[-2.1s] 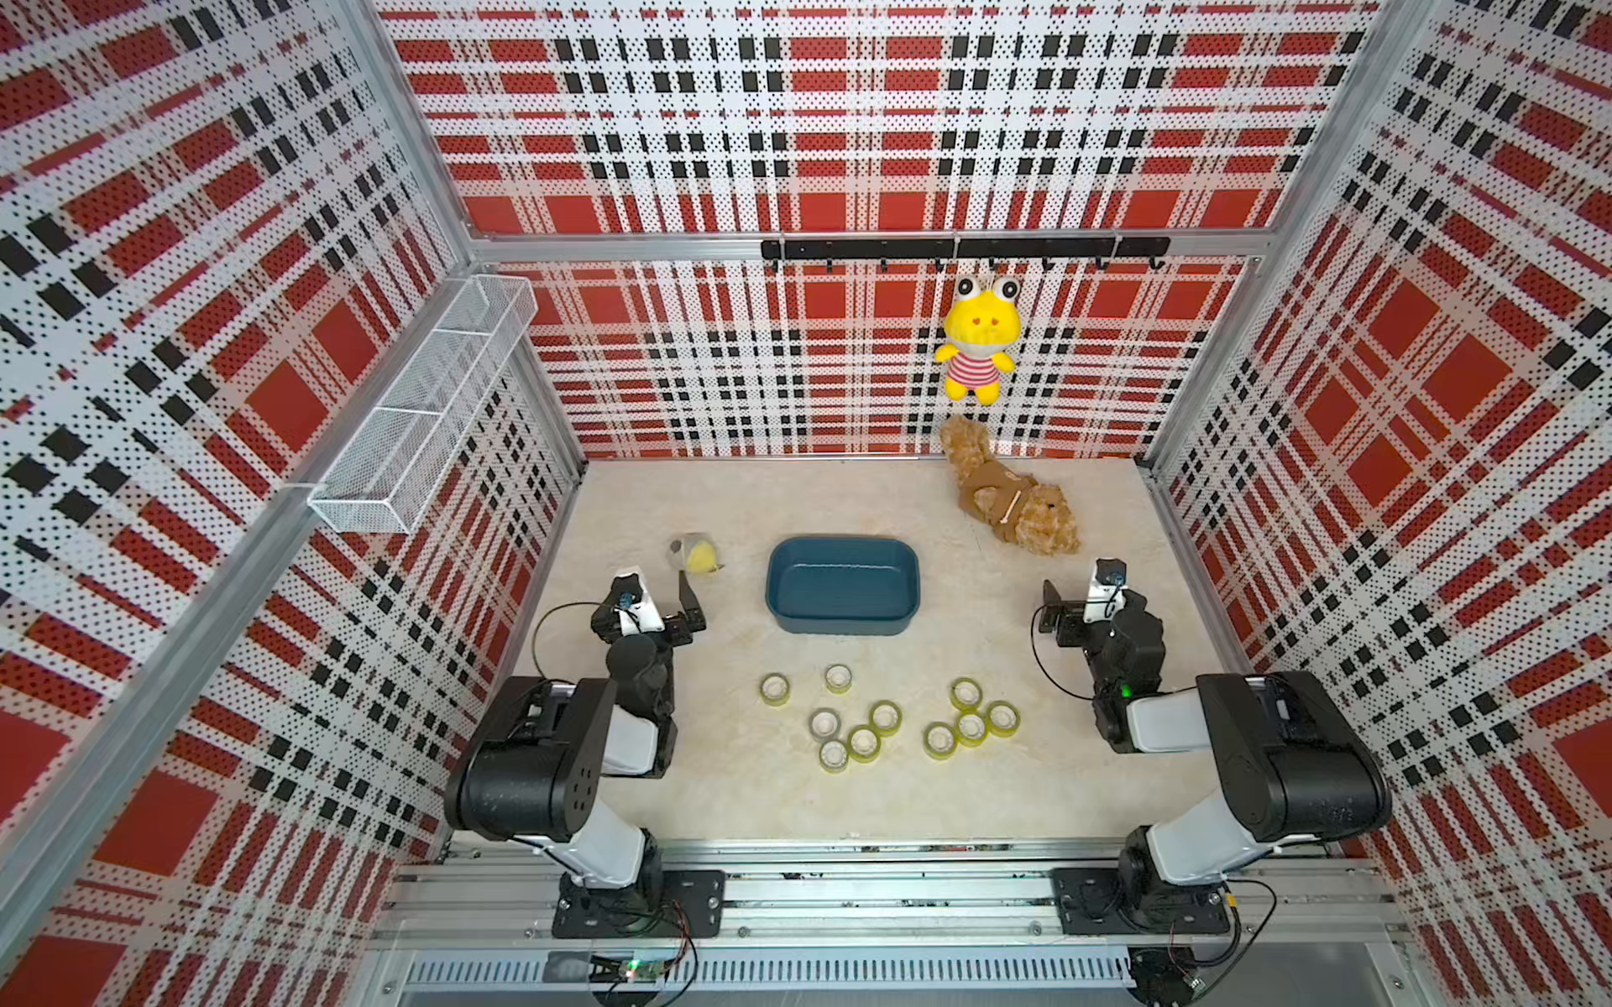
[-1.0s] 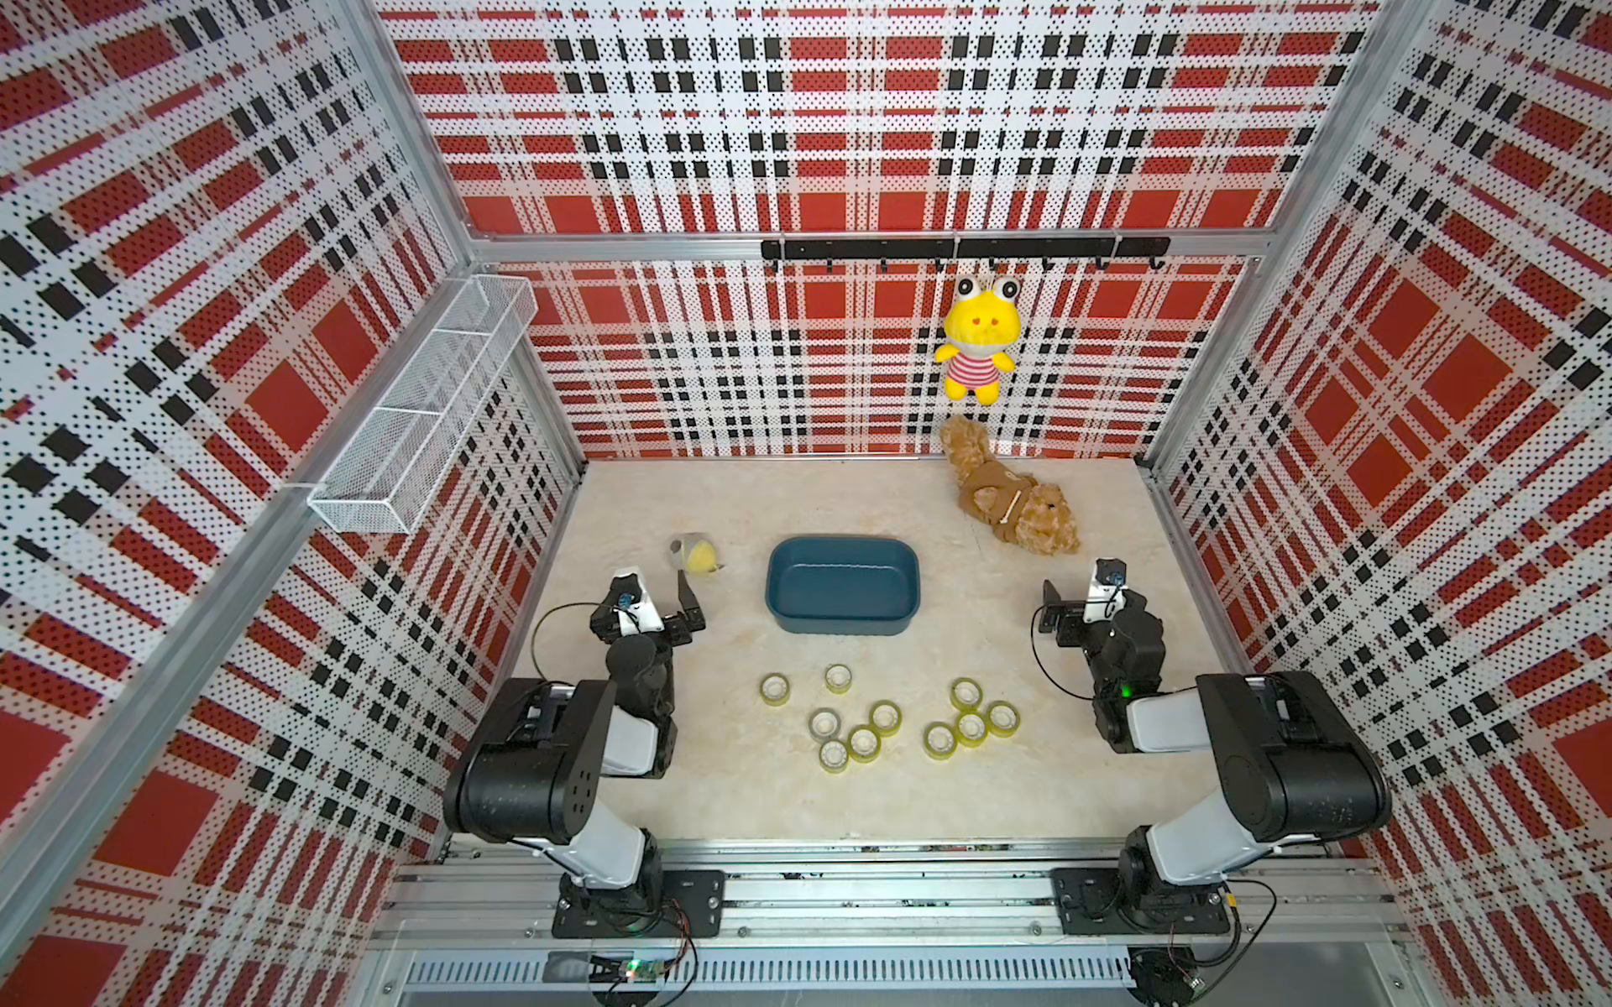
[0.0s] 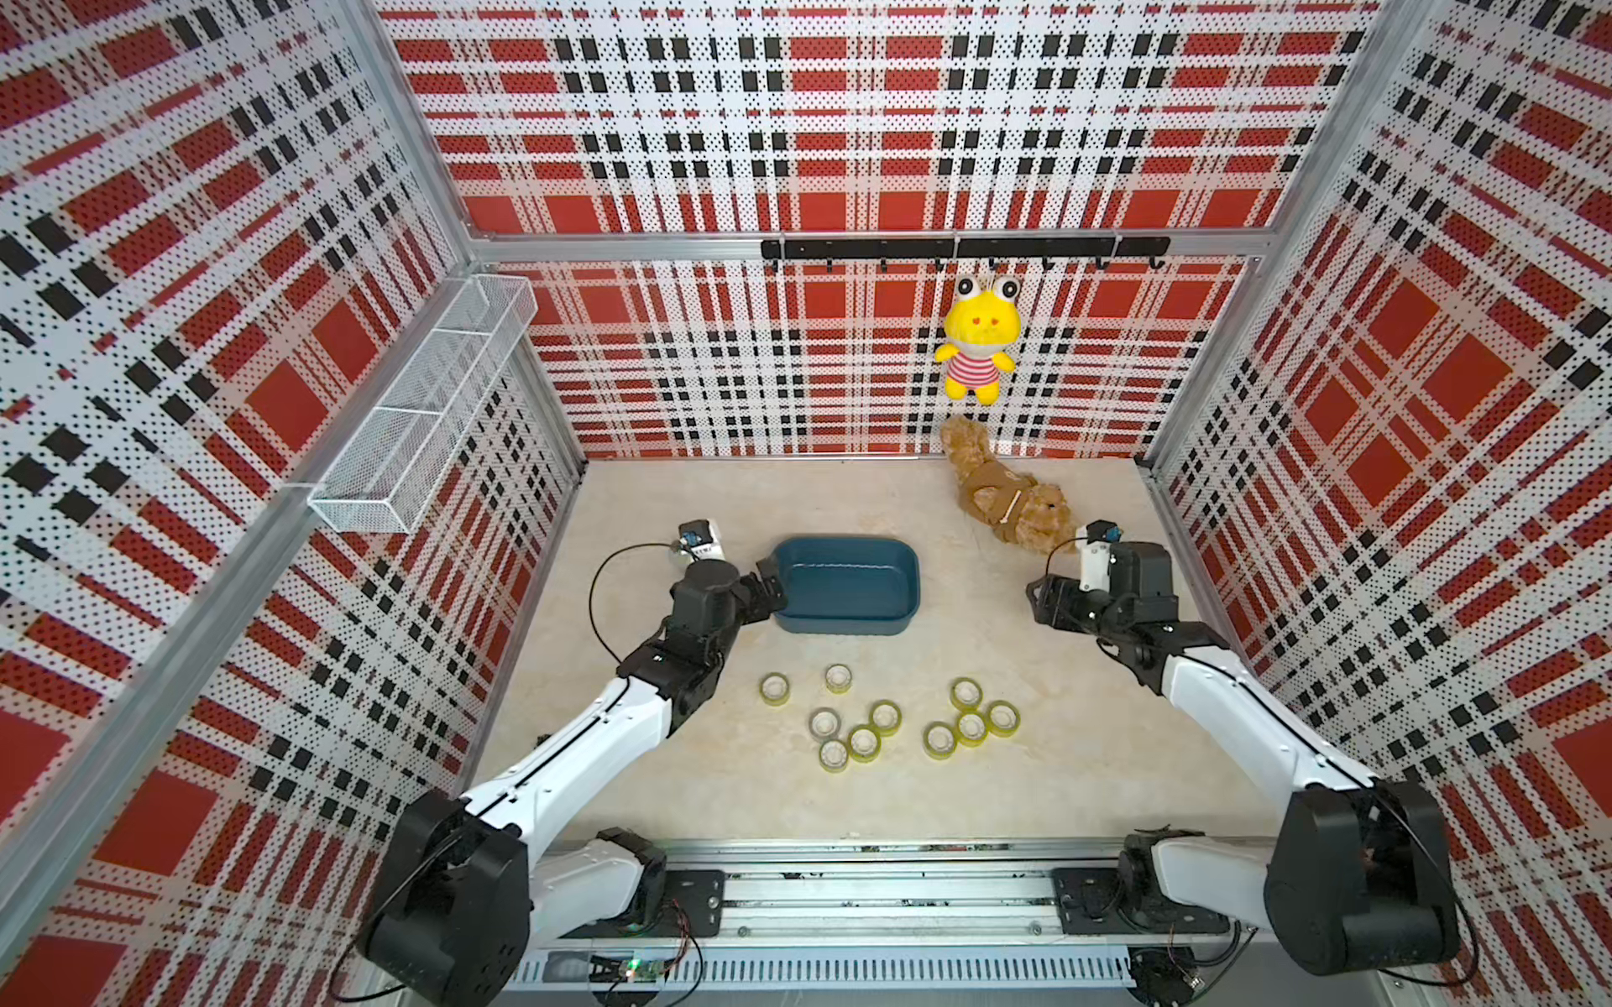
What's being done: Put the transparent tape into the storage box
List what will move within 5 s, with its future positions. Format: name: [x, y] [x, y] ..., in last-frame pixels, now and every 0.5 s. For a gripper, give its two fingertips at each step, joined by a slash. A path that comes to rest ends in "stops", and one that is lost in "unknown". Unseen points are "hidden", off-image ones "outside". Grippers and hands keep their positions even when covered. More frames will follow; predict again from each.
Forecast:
robot's left gripper: [714, 576]/[776, 561] [720, 609]/[777, 589] [688, 613]/[740, 585] [686, 610]/[739, 584] [681, 602]/[734, 575] stops
robot's right gripper: [1025, 590]/[1062, 596] [970, 670]/[1007, 669] [939, 692]/[967, 688] [935, 699]/[962, 694] [935, 697]/[963, 692] [962, 679]/[963, 679] [942, 694]/[973, 688] [945, 694]/[953, 692] [951, 688]/[956, 687] [933, 620]/[938, 619] [848, 578]/[861, 576]

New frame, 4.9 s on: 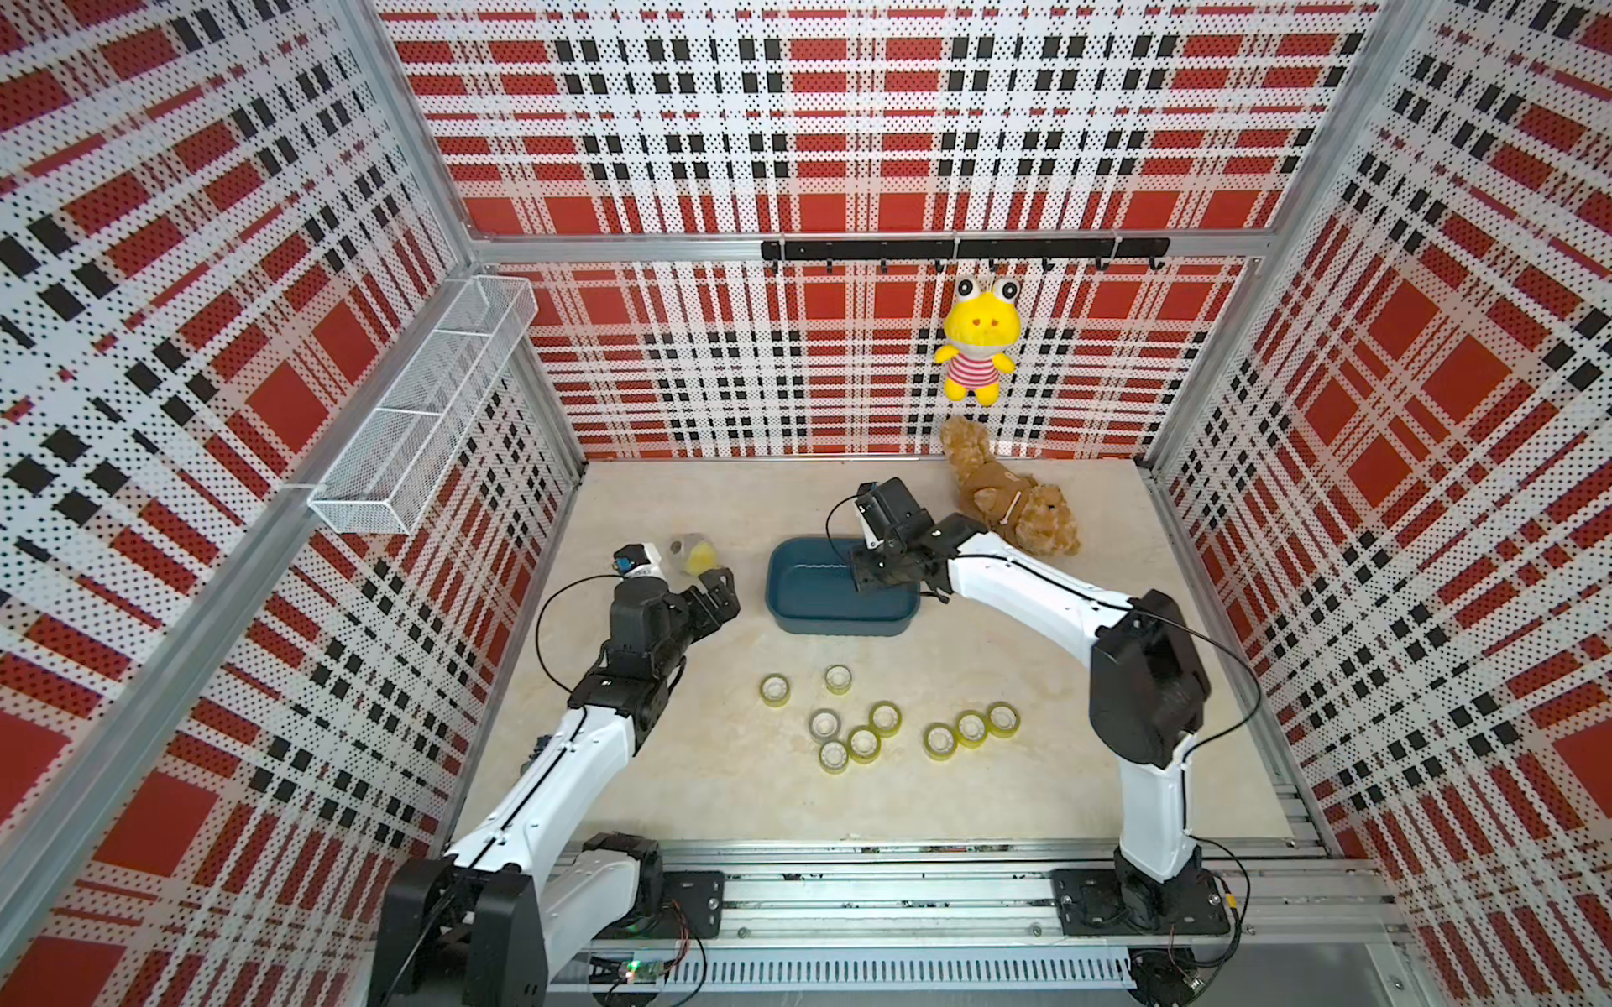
yellowish transparent tape roll: [1003, 717] [1003, 717] [1003, 717] [1003, 717] [1003, 717] hidden hidden hidden [952, 589] [891, 583] [883, 590]
robot's left gripper: [679, 600]/[730, 572] [689, 601]/[739, 575] [752, 622]/[807, 608] [773, 620]/[821, 614] [759, 625]/[821, 618] [744, 615]/[807, 606] [728, 609]/[791, 596] [727, 607]/[789, 594] [710, 599]/[771, 581] stops
robot's right gripper: [859, 570]/[864, 569] [842, 582]/[876, 574] [930, 568]/[969, 564] [1005, 685]/[1045, 684] [1010, 715]/[1044, 716] [1001, 716]/[1032, 716] [1008, 710]/[1015, 710] [1017, 692]/[1023, 692] [962, 586]/[969, 586] [889, 575]/[896, 575] [877, 568]/[912, 566]

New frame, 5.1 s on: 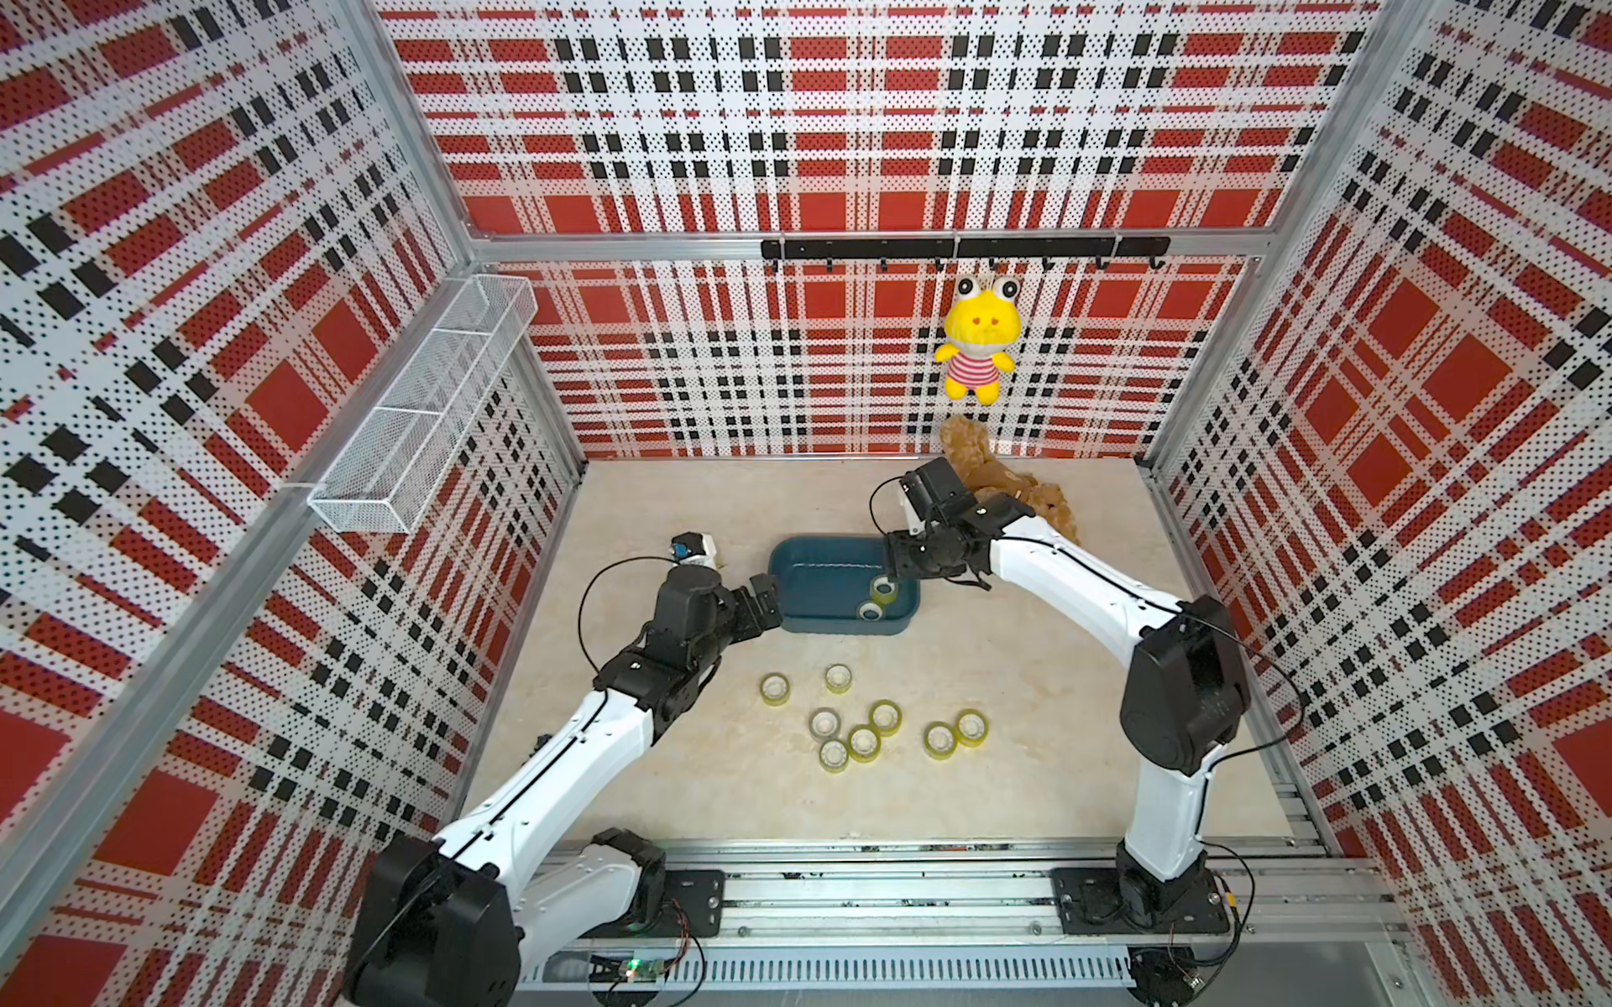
yellowish transparent tape roll: [939, 740] [939, 740] [939, 740] [939, 740] hidden hidden hidden hidden hidden [828, 594] [826, 597]
robot's left gripper: [723, 601]/[781, 583] [749, 609]/[808, 595] [753, 609]/[810, 593] [738, 611]/[795, 592] [726, 615]/[782, 593] [723, 616]/[779, 594] [721, 617]/[777, 595] [709, 613]/[764, 589] [702, 627]/[756, 603] [706, 626]/[759, 603] [737, 628]/[792, 610]
robot's right gripper: [883, 566]/[918, 563] [928, 633]/[963, 628] [942, 717]/[973, 707] [927, 742]/[955, 729] [919, 754]/[945, 740] [923, 751]/[931, 746] [925, 726]/[931, 723] [890, 611]/[896, 609] [832, 575]/[837, 574] [829, 582]/[856, 576] [893, 562]/[929, 555]

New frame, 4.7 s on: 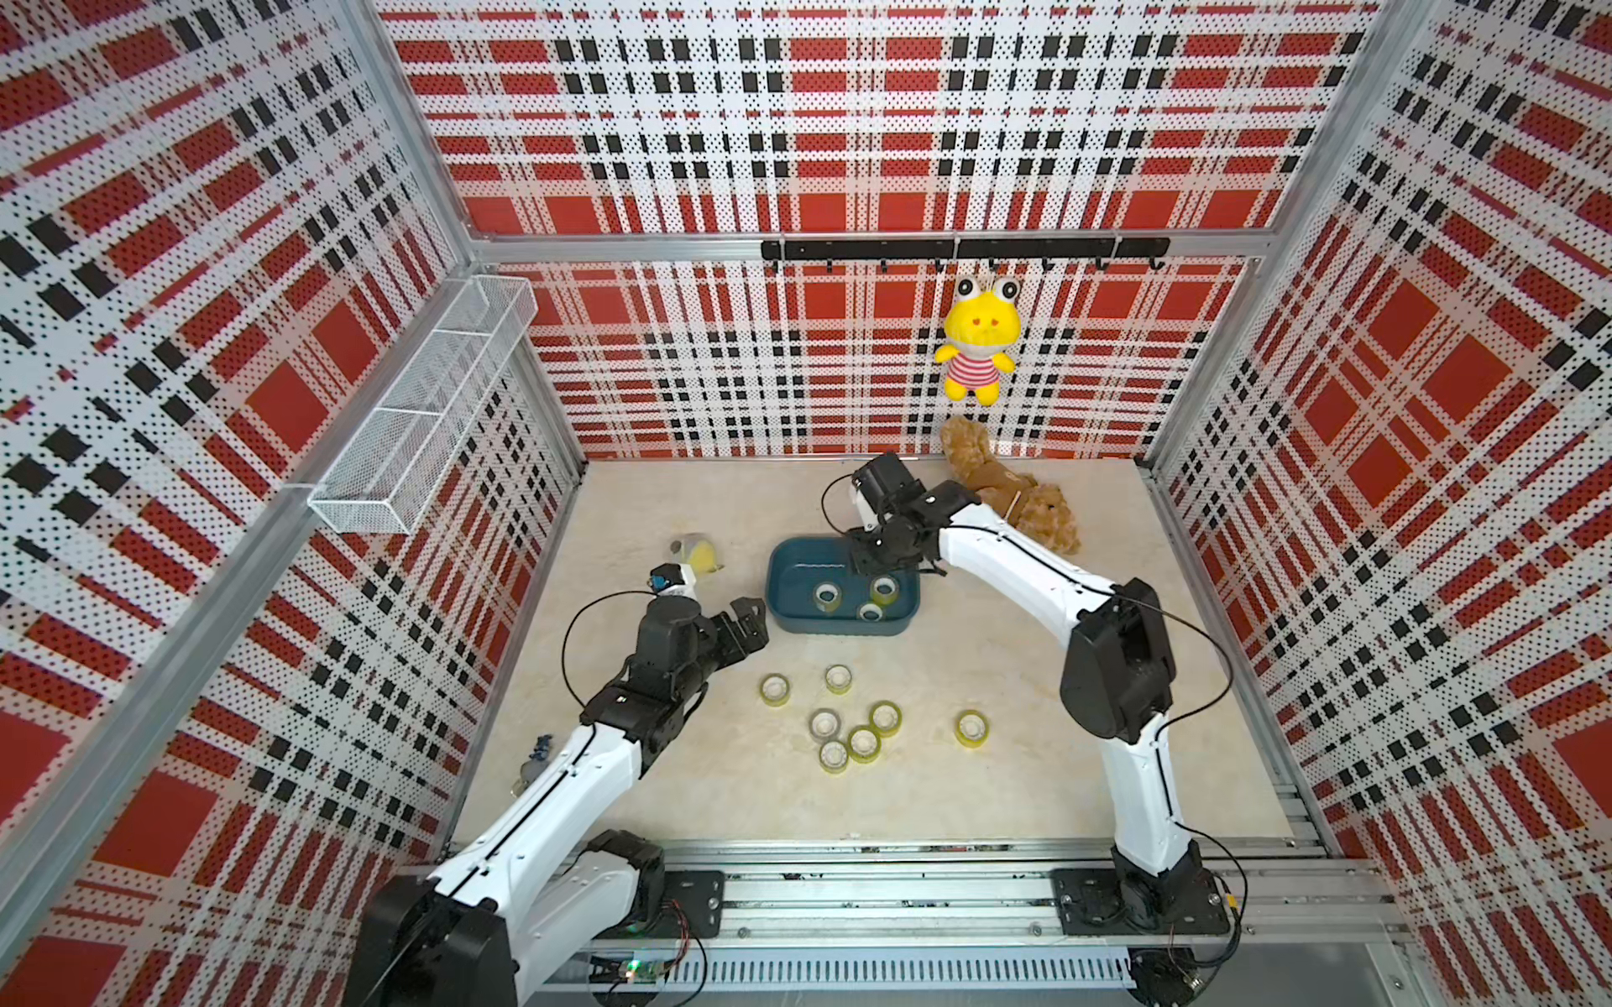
yellowish transparent tape roll: [970, 728] [970, 728] [970, 728] [970, 728] [973, 728] [978, 727] [972, 691] [895, 595] [856, 567] stops
robot's left gripper: [711, 627]/[765, 605] [745, 627]/[801, 609] [744, 625]/[799, 607] [743, 624]/[798, 605] [744, 621]/[799, 602] [744, 620]/[800, 602] [731, 611]/[786, 591] [708, 602]/[761, 578] [708, 610]/[760, 587] [713, 616]/[764, 594] [743, 641]/[797, 621]
robot's right gripper: [848, 562]/[878, 556] [919, 603]/[956, 596] [967, 688]/[1004, 681] [980, 724]/[1018, 720] [974, 728]/[1015, 724] [991, 730]/[997, 729] [986, 691]/[992, 691] [903, 562]/[909, 561] [857, 568]/[863, 567] [855, 566]/[879, 560] [892, 575]/[918, 569]

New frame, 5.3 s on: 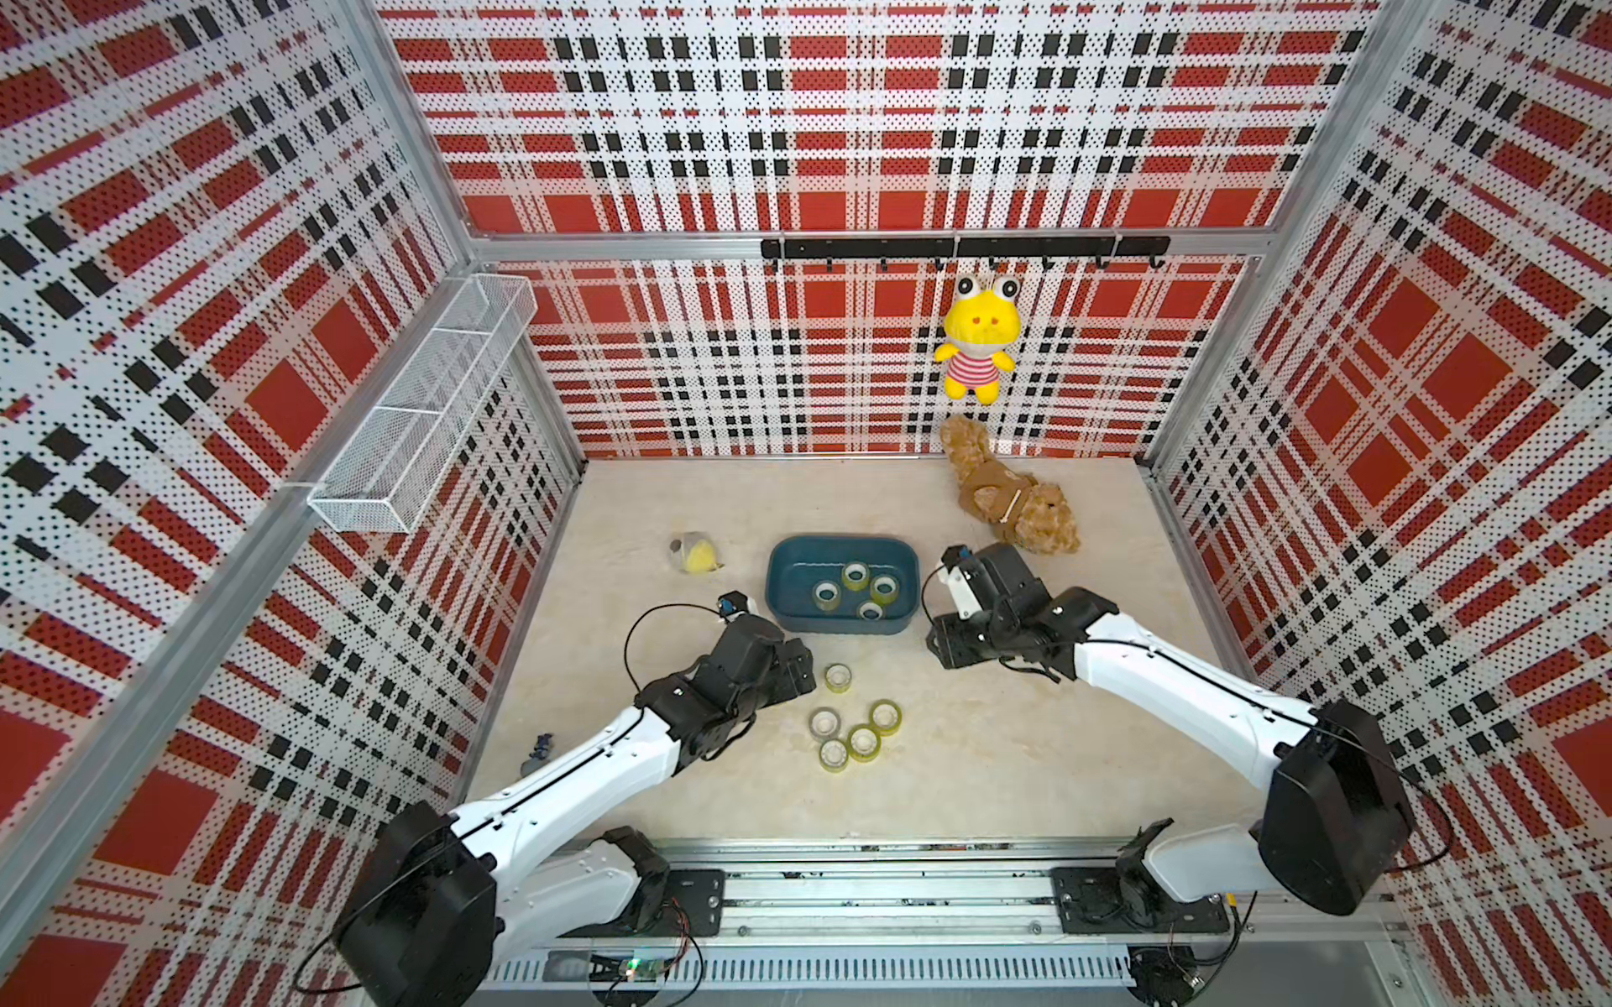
robot's left gripper: [757, 674]/[810, 657] [752, 689]/[803, 678] [772, 671]/[819, 664] [776, 677]/[823, 672] [778, 683]/[823, 678] [791, 682]/[812, 680] [801, 676]/[807, 675] [796, 632]/[804, 631] [808, 564]/[815, 563] [780, 562]/[835, 556] [822, 558]/[825, 557]
robot's right gripper: [927, 645]/[952, 639] [955, 687]/[978, 682] [955, 694]/[977, 690] [953, 696]/[975, 692] [954, 697]/[975, 693] [958, 699]/[980, 695] [965, 694]/[986, 691] [966, 694]/[988, 690] [958, 683]/[980, 679] [953, 688]/[977, 684] [945, 677]/[968, 672]

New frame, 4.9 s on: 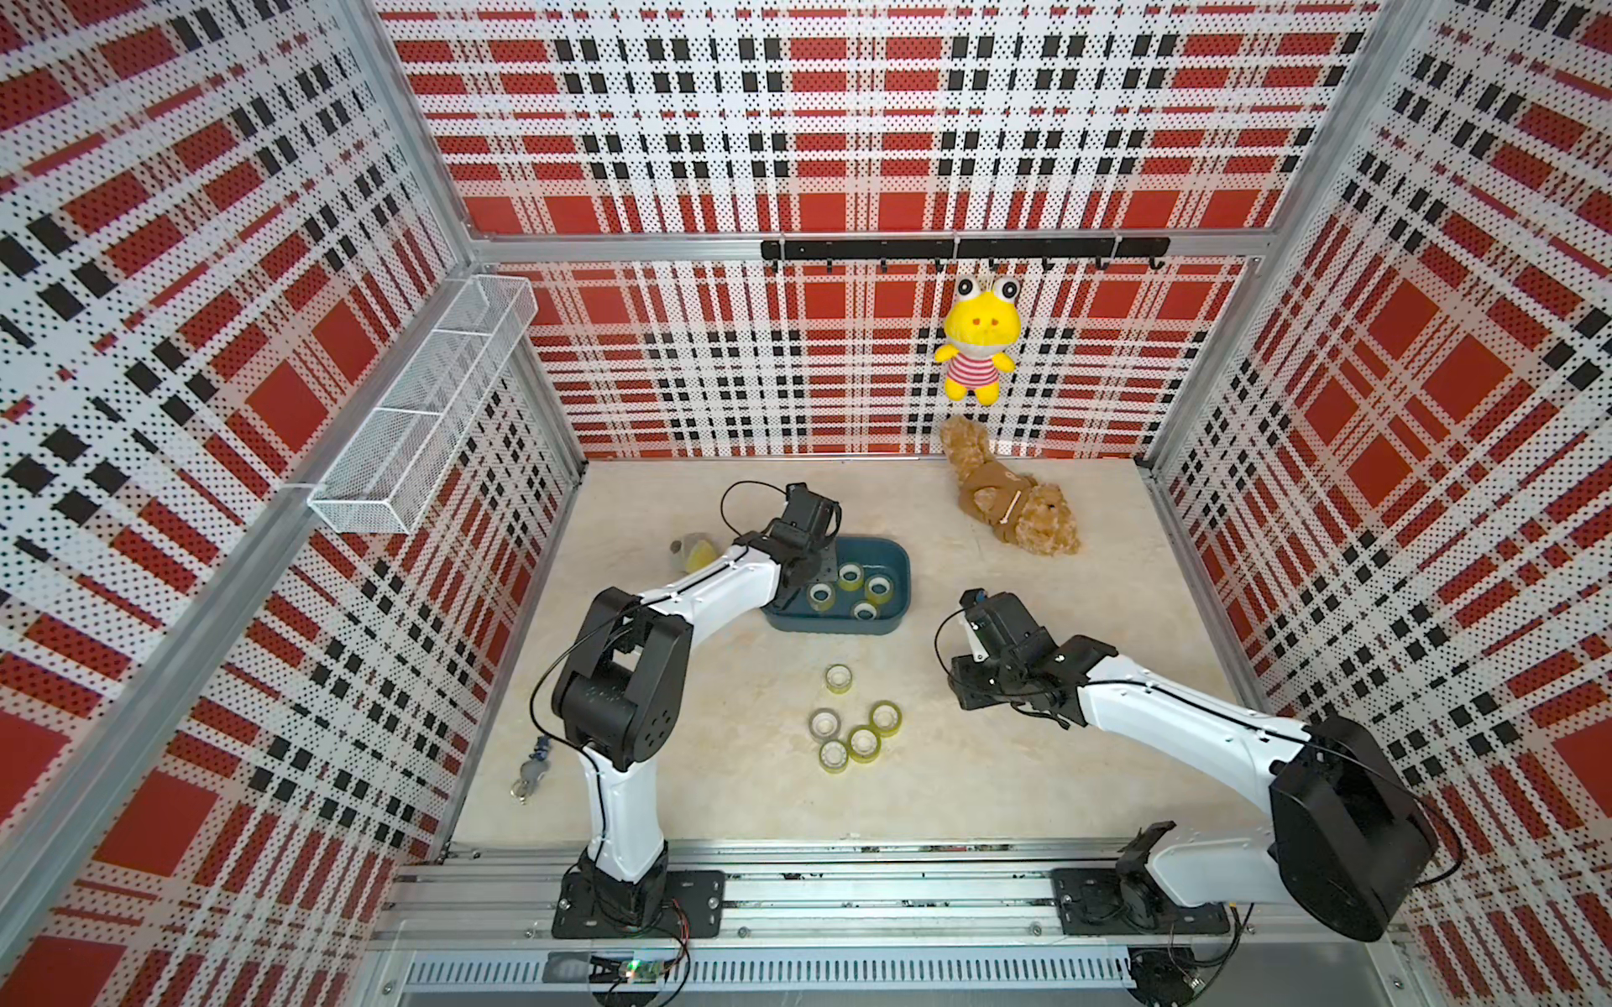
small transparent tape roll: [839, 677] [839, 677] [839, 677] [839, 677] hidden hidden hidden [846, 622] [839, 582] stops
robot's left gripper: [815, 559]/[818, 559] [754, 573]/[816, 565] [687, 640]/[751, 620] [664, 661]/[722, 630] [667, 656]/[723, 624] [667, 655]/[723, 623] [657, 633]/[713, 599] [653, 618]/[711, 584] [642, 613]/[700, 578] [653, 613]/[711, 581] [685, 630]/[742, 602]
robot's right gripper: [949, 682]/[972, 677] [916, 662]/[943, 656] [839, 660]/[866, 651] [839, 669]/[867, 658] [836, 676]/[864, 665] [847, 679]/[866, 671] [875, 667]/[875, 667] [870, 643]/[871, 643] [851, 562]/[852, 562] [828, 571]/[851, 567] [882, 601]/[907, 594]

